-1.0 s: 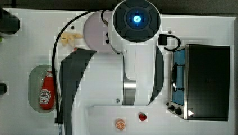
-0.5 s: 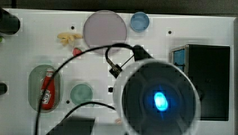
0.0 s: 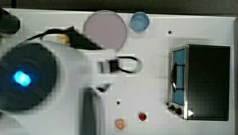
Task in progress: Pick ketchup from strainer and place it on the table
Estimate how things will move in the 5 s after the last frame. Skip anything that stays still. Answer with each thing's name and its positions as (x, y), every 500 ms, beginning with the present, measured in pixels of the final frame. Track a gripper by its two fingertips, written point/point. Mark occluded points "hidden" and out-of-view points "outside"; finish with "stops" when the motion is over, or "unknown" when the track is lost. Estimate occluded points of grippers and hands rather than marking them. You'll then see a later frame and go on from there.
red ketchup bottle: hidden (48, 90) (48, 90) (48, 90) (48, 90) (48, 89) (49, 88) (50, 89) (42, 88) (55, 76) (98, 57)
gripper: (101, 79)/(77, 63) (57, 94)/(36, 89) (35, 99)/(13, 98) (43, 95)/(24, 96) (52, 102)/(34, 102) (56, 97)/(39, 97) (52, 94)/(40, 93) (51, 97)/(40, 96) (38, 98)/(24, 96) (51, 83)/(36, 80) (94, 65)/(80, 59)

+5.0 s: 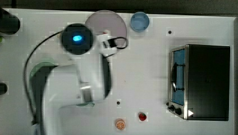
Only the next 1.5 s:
gripper: (98, 64)/(84, 58) (131, 65)/(118, 58) (136, 78)/(125, 71) (134, 81)/(124, 75)

